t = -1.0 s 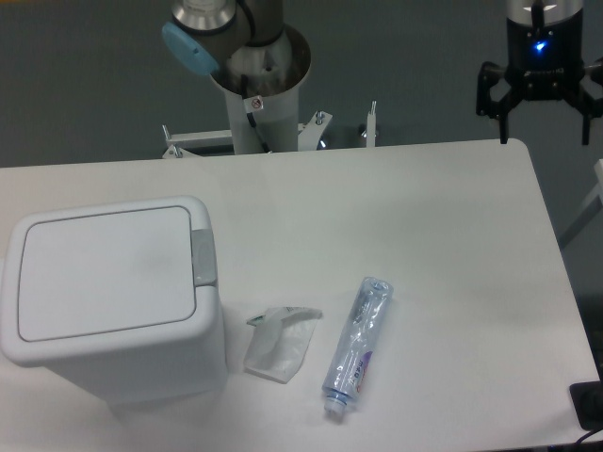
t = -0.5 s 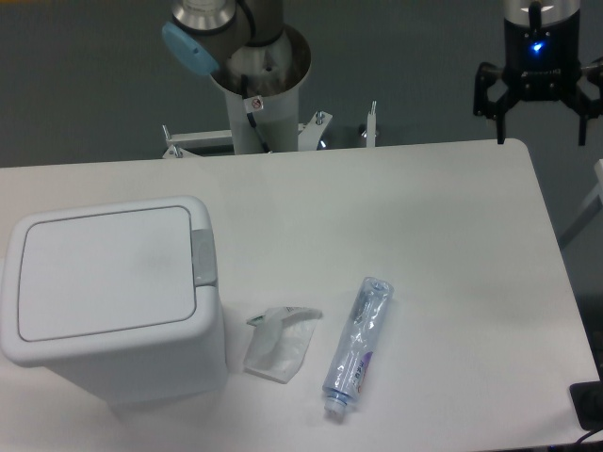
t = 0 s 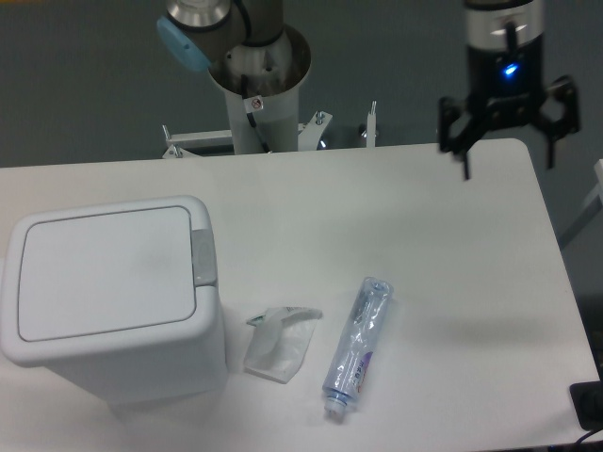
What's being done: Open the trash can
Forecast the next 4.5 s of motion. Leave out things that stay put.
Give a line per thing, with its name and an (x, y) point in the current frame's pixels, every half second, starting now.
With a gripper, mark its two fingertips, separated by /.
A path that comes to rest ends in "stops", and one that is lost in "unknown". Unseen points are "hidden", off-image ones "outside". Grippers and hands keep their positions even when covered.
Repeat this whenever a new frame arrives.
white trash can lid: (106, 273) (106, 273) (106, 273) (106, 273) (106, 273) (106, 273) (106, 271) (84, 263) (19, 257) (19, 258)
gripper: (549, 162)/(474, 174) (388, 232)/(320, 240) (315, 260)/(246, 263) (280, 263)/(212, 265) (276, 265)/(208, 266) (272, 267)/(205, 268) (272, 269)/(205, 271) (271, 270)/(204, 271) (342, 252)/(272, 254) (484, 194)/(412, 211)

